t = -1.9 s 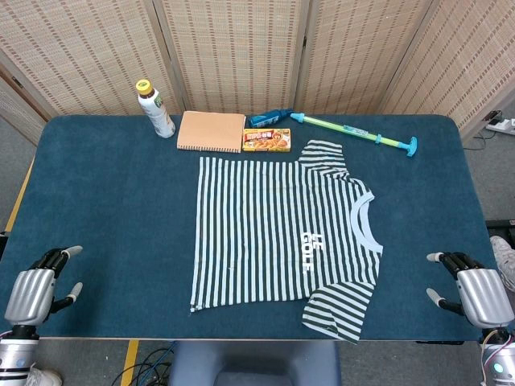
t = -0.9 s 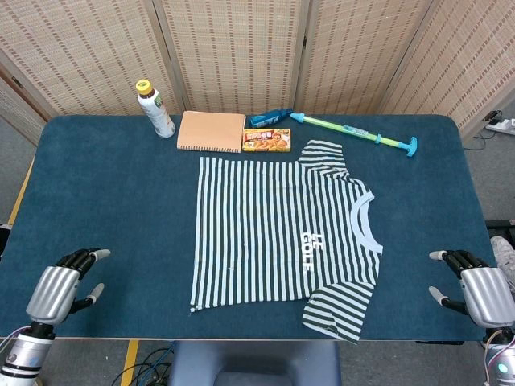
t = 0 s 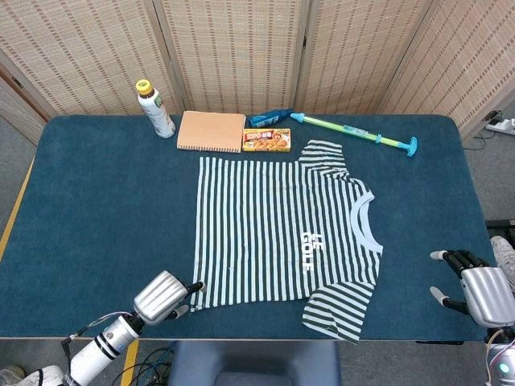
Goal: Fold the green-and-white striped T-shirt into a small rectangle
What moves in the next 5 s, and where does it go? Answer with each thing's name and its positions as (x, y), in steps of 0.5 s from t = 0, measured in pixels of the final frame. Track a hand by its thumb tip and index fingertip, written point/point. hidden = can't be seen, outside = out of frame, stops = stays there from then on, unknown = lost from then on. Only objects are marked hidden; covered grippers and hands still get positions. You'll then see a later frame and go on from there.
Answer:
left robot hand: (188, 307)/(204, 290) (196, 308)/(211, 292) (203, 314)/(220, 297) (204, 307)/(220, 289) (206, 301)/(220, 287) (209, 297)/(221, 287) (213, 296)/(222, 291) (219, 295)/(223, 293) stops
right robot hand: (431, 288)/(430, 256) (431, 289)/(430, 257) (432, 289)/(432, 257) (432, 289)/(433, 257) (433, 289)/(433, 257) (433, 289)/(434, 257) (432, 289)/(433, 257) (431, 289)/(432, 257) (405, 293)/(400, 263) (379, 302)/(372, 279) (371, 302)/(362, 282)

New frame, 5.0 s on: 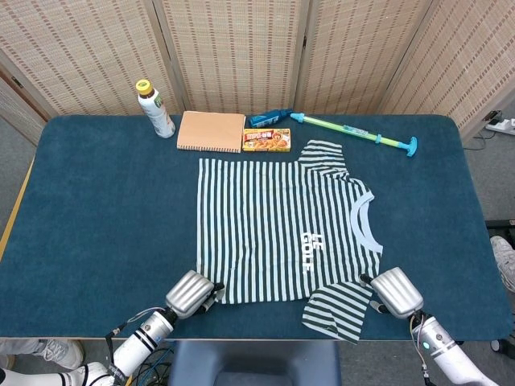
green-and-white striped T-shirt: (286, 236) (286, 236) (286, 236) (283, 237) (277, 242) (262, 255) (252, 270) (248, 282) (247, 296) (248, 291) (248, 280)
left robot hand: (222, 294)/(223, 290) (222, 294)/(223, 289) (222, 293)/(223, 289) (216, 293)/(217, 289) (198, 294)/(200, 290) (164, 303)/(167, 298) (150, 326)/(153, 320) (144, 345)/(147, 339) (142, 365)/(146, 359) (147, 351)/(151, 345) (162, 307)/(166, 301)
right robot hand: (371, 302)/(362, 282) (369, 296)/(360, 278) (363, 288)/(357, 280) (353, 292)/(348, 286) (343, 299)/(339, 293) (333, 312)/(327, 305) (329, 333)/(321, 325) (333, 351)/(326, 345) (341, 365)/(333, 358) (340, 355)/(333, 347) (331, 321)/(325, 313)

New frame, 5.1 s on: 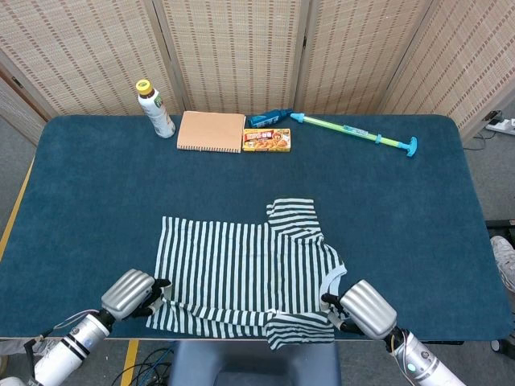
green-and-white striped T-shirt: (249, 277) (250, 268) (250, 263) (249, 260) (248, 256) stops
left robot hand: (166, 297)/(170, 291) (171, 266)/(175, 260) (169, 252)/(173, 246) (166, 244)/(170, 238) (167, 235)/(171, 229) (168, 232)/(172, 225) (169, 228)/(173, 216) (168, 229)/(170, 190) (159, 231)/(162, 189) (155, 233)/(157, 191) (152, 233)/(154, 191)
right robot hand: (328, 314)/(323, 306) (324, 285)/(320, 277) (320, 271)/(317, 263) (316, 261)/(313, 254) (315, 255)/(311, 247) (314, 252)/(311, 244) (312, 251)/(309, 243) (313, 248)/(310, 241) (317, 242)/(314, 234) (319, 238)/(316, 229) (321, 238)/(317, 223)

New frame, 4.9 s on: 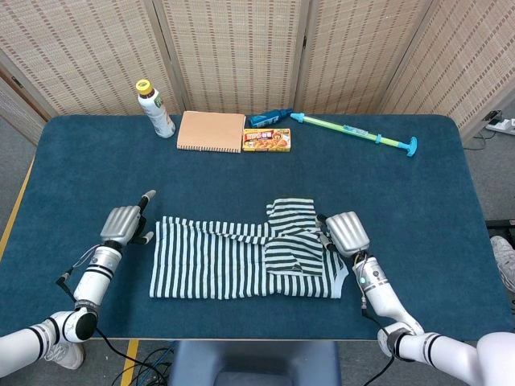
left robot hand: (153, 233)/(154, 191) (150, 233)/(151, 191) (150, 235)/(152, 193) (147, 237)/(150, 195) (146, 238)/(148, 196) (145, 238)/(147, 196) (142, 236)/(143, 194) (136, 241)/(136, 198) (131, 248)/(131, 204) (128, 250)/(128, 208) (125, 255)/(124, 211)
right robot hand: (320, 236)/(317, 223) (324, 250)/(317, 223) (328, 272)/(320, 253) (324, 279)/(316, 263) (319, 275)/(313, 264) (317, 270)/(312, 262) (319, 245)/(316, 238) (322, 213)/(319, 205) (315, 203)/(311, 190) (306, 203)/(298, 184) (295, 205)/(284, 185)

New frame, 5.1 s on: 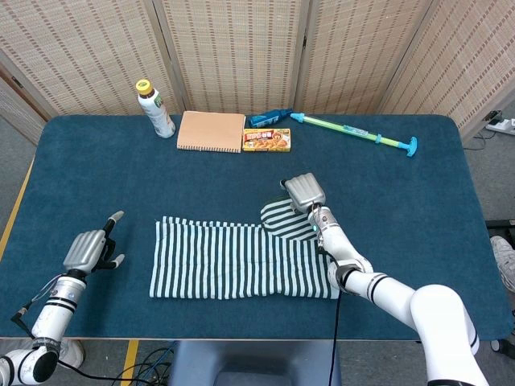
right robot hand: (292, 206)/(282, 186) (283, 205)/(274, 191) (282, 203)/(275, 194) (286, 204)/(281, 195) (288, 210)/(282, 199) (290, 224)/(285, 214) (292, 241)/(286, 230) (291, 258)/(280, 240) (307, 259)/(297, 243) (316, 254)/(310, 244) (319, 261)/(313, 253)

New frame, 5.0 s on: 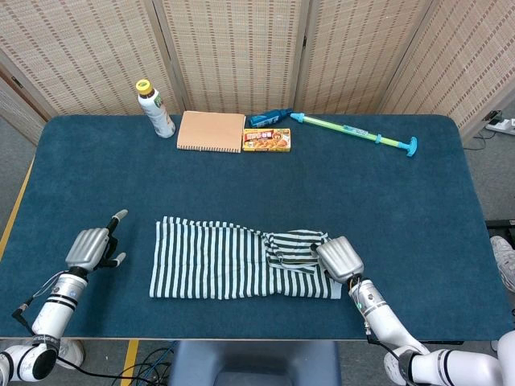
green-and-white striped T-shirt: (246, 261) (246, 261) (246, 261) (246, 261) (246, 261) (246, 261) (246, 261) (246, 261) (246, 262) (243, 262) (234, 263)
left robot hand: (125, 253)/(127, 211) (128, 252)/(134, 210) (134, 250)/(147, 229) (146, 257)/(162, 236) (150, 259)/(167, 242) (158, 260)/(175, 244) (163, 259)/(182, 245) (165, 256)/(176, 247) (169, 254)/(176, 249) (166, 254)/(172, 248) (146, 253)/(153, 245)
right robot hand: (319, 261)/(313, 253) (322, 253)/(316, 244) (344, 242)/(337, 234) (356, 248)/(348, 240) (361, 248)/(354, 240) (365, 248)/(358, 240) stops

